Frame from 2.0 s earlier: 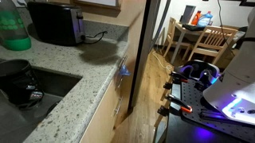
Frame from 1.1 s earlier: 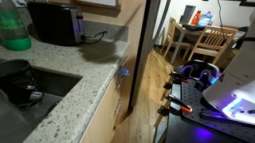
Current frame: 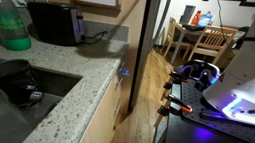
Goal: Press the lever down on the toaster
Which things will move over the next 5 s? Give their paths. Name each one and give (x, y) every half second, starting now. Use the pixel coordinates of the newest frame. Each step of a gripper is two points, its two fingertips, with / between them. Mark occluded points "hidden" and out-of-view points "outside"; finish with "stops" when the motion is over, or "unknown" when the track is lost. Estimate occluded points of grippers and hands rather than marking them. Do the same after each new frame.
gripper: outside outside outside outside outside outside outside outside outside (90, 5)/(90, 5) (86, 7)/(86, 7)

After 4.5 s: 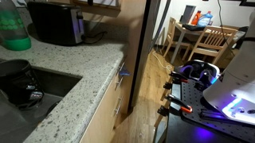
black toaster lever: (80, 17) (80, 17) (80, 17) (80, 17) (80, 17) (80, 17) (80, 18) (80, 18) (80, 20) (81, 25) (81, 29)
gripper: (90, 5)/(90, 5) (86, 7)/(85, 7) (84, 11)/(84, 11) (85, 12)/(84, 12) (85, 13)/(85, 13) (85, 14)/(85, 14) (82, 14)/(82, 14) (81, 17)/(81, 17) (82, 17)/(82, 17) (82, 19)/(82, 19) (84, 26)/(84, 26)

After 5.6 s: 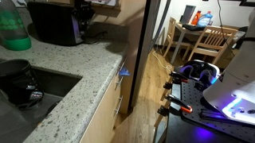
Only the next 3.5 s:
black toaster lever: (82, 33) (82, 33) (82, 32) (81, 28) (80, 22) (80, 18) stops
gripper: (85, 29)/(85, 29) (85, 29)/(85, 29) (85, 29)/(85, 29) (87, 25)/(82, 26) (84, 22)/(83, 22) (84, 21)/(84, 21) (86, 22)/(85, 22) (90, 26)/(89, 26)

